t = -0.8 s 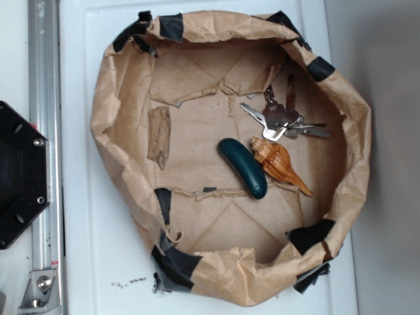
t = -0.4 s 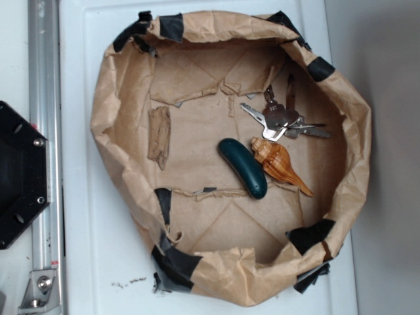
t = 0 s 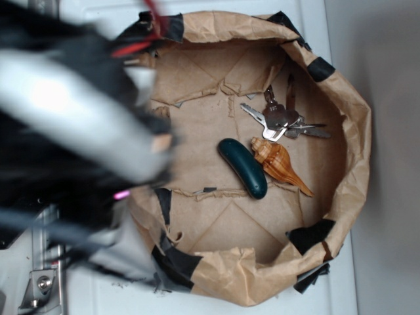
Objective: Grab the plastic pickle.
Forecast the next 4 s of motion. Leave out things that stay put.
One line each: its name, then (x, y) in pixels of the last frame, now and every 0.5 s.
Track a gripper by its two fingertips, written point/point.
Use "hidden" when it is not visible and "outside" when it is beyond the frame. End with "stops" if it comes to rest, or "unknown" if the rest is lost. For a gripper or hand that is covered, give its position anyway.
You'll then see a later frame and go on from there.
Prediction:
orange spiral seashell: (278, 163) (278, 163) (278, 163) (278, 163) (278, 163) (293, 182) (304, 194) stops
black robot gripper: (135, 75)/(154, 144) (165, 87)/(171, 149) (195, 99)/(187, 154) (225, 113)/(204, 159) (253, 136)/(225, 169) (263, 154)/(232, 184) (274, 161)/(247, 189) (275, 149)/(262, 174) (236, 103)/(229, 131)

